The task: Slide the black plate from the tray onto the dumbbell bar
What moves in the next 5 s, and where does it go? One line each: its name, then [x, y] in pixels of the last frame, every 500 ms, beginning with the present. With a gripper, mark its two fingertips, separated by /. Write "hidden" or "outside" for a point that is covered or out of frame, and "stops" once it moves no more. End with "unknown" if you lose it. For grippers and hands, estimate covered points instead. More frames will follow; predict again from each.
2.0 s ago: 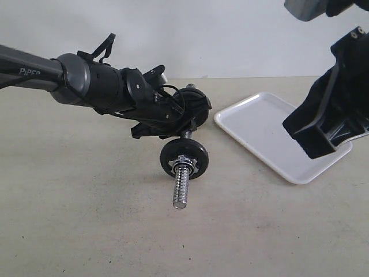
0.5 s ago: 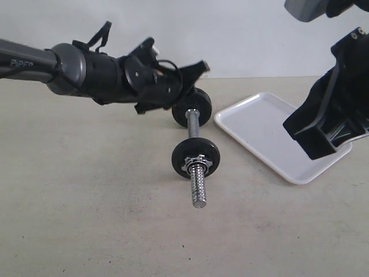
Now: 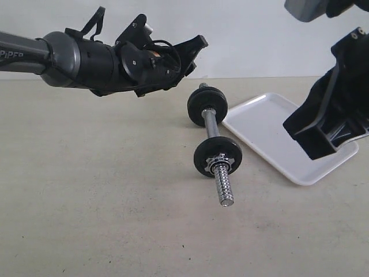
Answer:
robot's left gripper: [186, 72]/[198, 63] [190, 89]/[204, 87] [186, 40]/[189, 40] [125, 13]/[128, 14] outside outside outside outside outside stops
robot's right gripper: [290, 128]/[290, 128] [289, 124]/[289, 124] [293, 106]/[293, 106] [318, 48]/[318, 48] outside [367, 147]/[367, 147] [341, 209]/[341, 209] outside outside outside outside

